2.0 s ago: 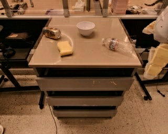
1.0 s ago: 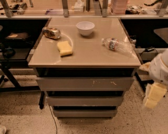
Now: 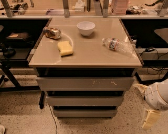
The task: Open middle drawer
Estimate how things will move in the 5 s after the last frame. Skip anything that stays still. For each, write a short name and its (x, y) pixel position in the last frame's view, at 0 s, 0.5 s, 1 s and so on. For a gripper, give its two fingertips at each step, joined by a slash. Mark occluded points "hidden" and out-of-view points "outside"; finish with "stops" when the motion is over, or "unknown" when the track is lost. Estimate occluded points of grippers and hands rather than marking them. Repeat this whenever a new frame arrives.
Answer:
robot gripper: (134, 85)/(144, 129) (128, 92)/(137, 132) (121, 97)/(127, 130) (116, 97)/(119, 127) (116, 96)/(118, 126) (113, 92)/(113, 121) (111, 90)/(109, 116) (110, 91)/(109, 117) (109, 91)/(108, 117) (108, 91)/(107, 116) (107, 90)/(106, 115)

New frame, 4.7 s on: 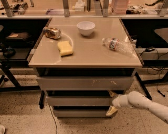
gray middle drawer: (85, 99) (85, 99) (85, 99) (85, 101) (84, 105) (84, 107) stops
robot gripper: (108, 90)/(107, 115) (107, 90)/(106, 115) (105, 91)/(104, 111) (105, 98)/(105, 109) (106, 106)/(106, 113) (107, 110)/(107, 116) (107, 109)/(107, 115) (108, 104)/(108, 121) (110, 98)/(112, 129) (111, 100)/(115, 130) (112, 103)/(116, 130)

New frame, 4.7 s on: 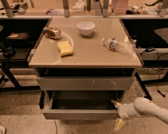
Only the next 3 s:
gray middle drawer: (84, 106) (84, 106) (84, 106) (83, 110) (83, 112) stops
robot gripper: (111, 100)/(116, 130) (112, 105)/(115, 130) (113, 109)/(115, 129) (114, 117)/(115, 127) (114, 120)/(115, 127) (114, 119)/(116, 129) (114, 118)/(116, 131)

